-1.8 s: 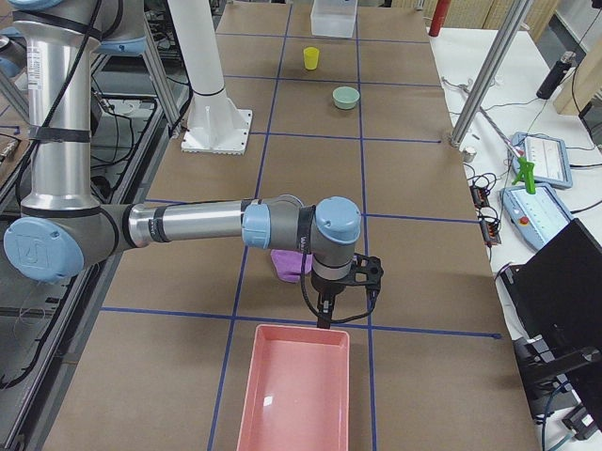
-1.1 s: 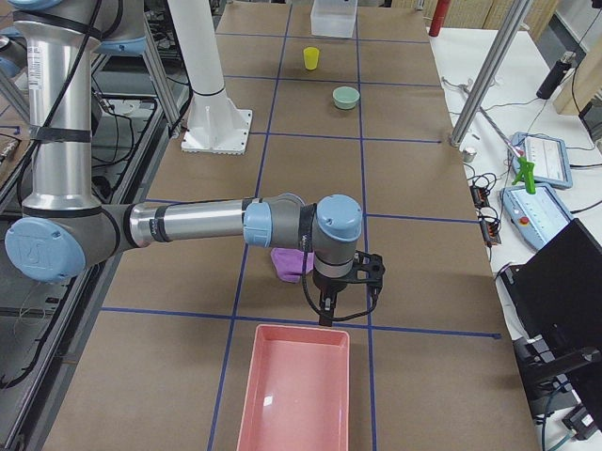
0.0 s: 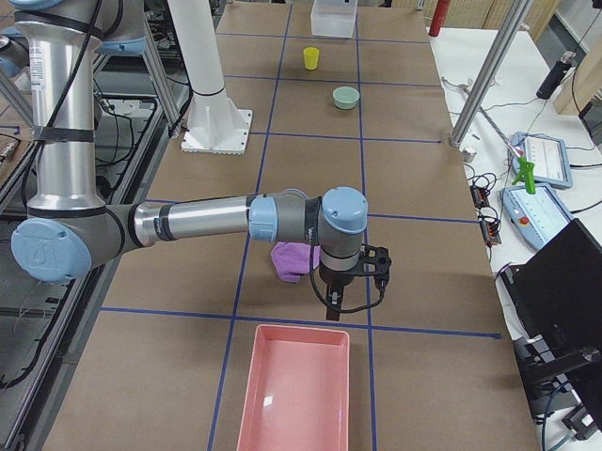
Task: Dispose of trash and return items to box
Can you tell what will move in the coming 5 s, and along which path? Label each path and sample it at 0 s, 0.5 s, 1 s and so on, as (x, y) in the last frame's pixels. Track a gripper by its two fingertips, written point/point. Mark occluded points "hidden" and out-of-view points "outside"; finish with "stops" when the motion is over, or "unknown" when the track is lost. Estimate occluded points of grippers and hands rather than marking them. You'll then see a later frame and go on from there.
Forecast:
yellow cup: (311, 58) (311, 58) (311, 58) (311, 58) (311, 58) (311, 58) (311, 58) (310, 57) (319, 41) (324, 30) (328, 20)
robot's left gripper: outside/(345, 8) outside/(348, 6) (344, 6)/(346, 12) (328, 27)/(331, 33) (316, 42)/(317, 49) (310, 49)/(311, 56) (308, 55)/(309, 60) (309, 57)/(309, 57) (317, 41)/(317, 41) (329, 19)/(329, 19) (336, 5)/(336, 5)
robot's right gripper: (335, 284)/(333, 317) (334, 278)/(333, 311) (333, 274)/(332, 306) (331, 275)/(330, 307) (331, 273)/(330, 306) (332, 272)/(331, 305) (332, 271)/(331, 304) (333, 268)/(332, 301) (334, 266)/(334, 298) stops

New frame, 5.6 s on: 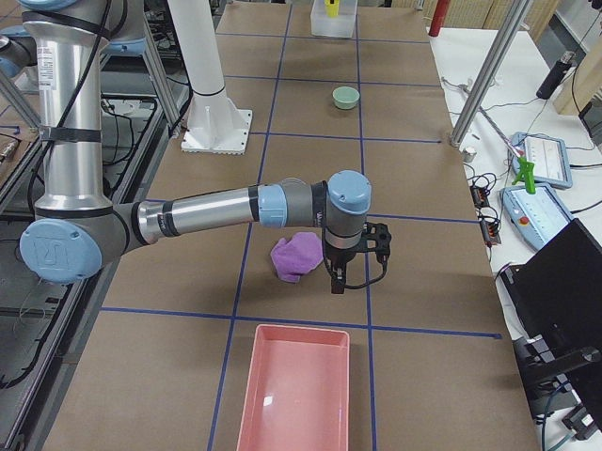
yellow cup: (332, 8) (331, 10) (331, 15) (331, 18) (331, 20) (331, 20) (331, 20) (331, 20) (331, 20) (331, 20) hidden
purple cloth: (298, 256) (298, 256) (298, 256) (298, 256) (298, 256) (298, 256) (298, 256) (298, 257) (298, 257) (304, 254) (318, 245)
robot's left gripper: (330, 10)/(330, 10) (330, 13)/(330, 13) (330, 18)/(330, 18) (329, 20)/(329, 20) (334, 15)/(332, 20) outside/(348, 2) outside outside/(361, 4) (354, 17)/(361, 22) (349, 45)/(356, 52) (343, 68)/(349, 75)
robot's right gripper: (336, 260)/(336, 291) (336, 258)/(336, 289) (335, 258)/(336, 289) (335, 258)/(335, 288) (335, 257)/(335, 287) (334, 250)/(335, 279) (330, 236)/(338, 262) (311, 226)/(321, 250) (296, 231)/(307, 252) (302, 245)/(306, 253) (319, 238)/(320, 239)

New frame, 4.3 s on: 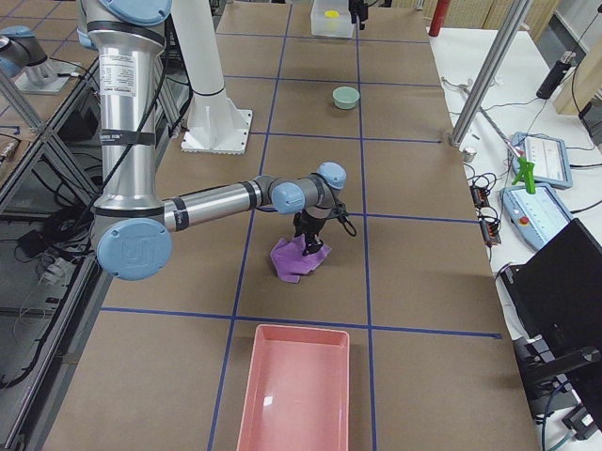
light green bowl: (346, 98) (346, 98) (346, 98) (347, 97) (348, 92) (350, 87) (354, 77) (368, 50) (361, 24) (355, 2) hidden
purple cloth: (298, 257) (312, 249) (323, 243) (326, 253) (315, 290) (304, 328) (295, 368) (295, 411) (297, 414) stops
robot's left gripper: (353, 30)/(360, 36) (345, 59)/(352, 66) (341, 78)/(347, 85) (343, 90)/(349, 97) (342, 101)/(345, 103) (338, 95)/(338, 95) (348, 77)/(348, 77) (364, 50)/(364, 50) (364, 23)/(364, 23) outside outside
robot's right gripper: (296, 238)/(306, 257) (312, 244)/(313, 245) (325, 228)/(325, 228) (333, 231)/(334, 231) (329, 245)/(330, 246) (313, 285)/(314, 286) (296, 370)/(296, 371) (296, 406)/(297, 407) (318, 355)/(325, 390) (345, 274)/(352, 308) (346, 241)/(351, 273)

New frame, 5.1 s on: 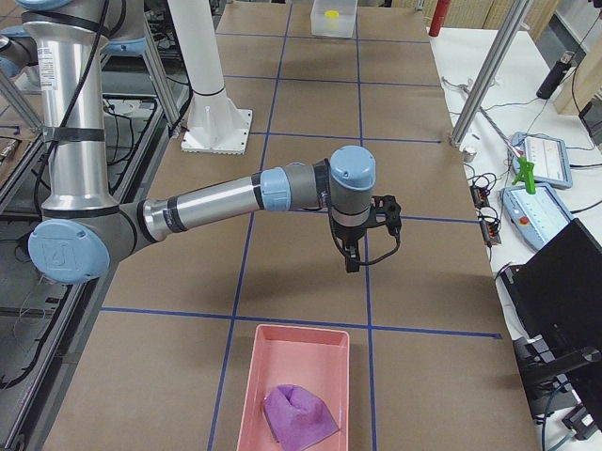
robot's left gripper: outside outside outside outside outside outside outside outside/(351, 7) (345, 2)/(347, 9) (343, 2)/(345, 9) outside/(345, 4)
robot's right gripper: (346, 238)/(350, 269) (345, 233)/(349, 263) (342, 230)/(347, 260) (341, 230)/(346, 261) (336, 239)/(339, 270) (330, 265)/(331, 296) (322, 279)/(320, 312) (317, 279)/(314, 312) (318, 279)/(313, 313) (322, 280)/(318, 313) (331, 290)/(329, 324)

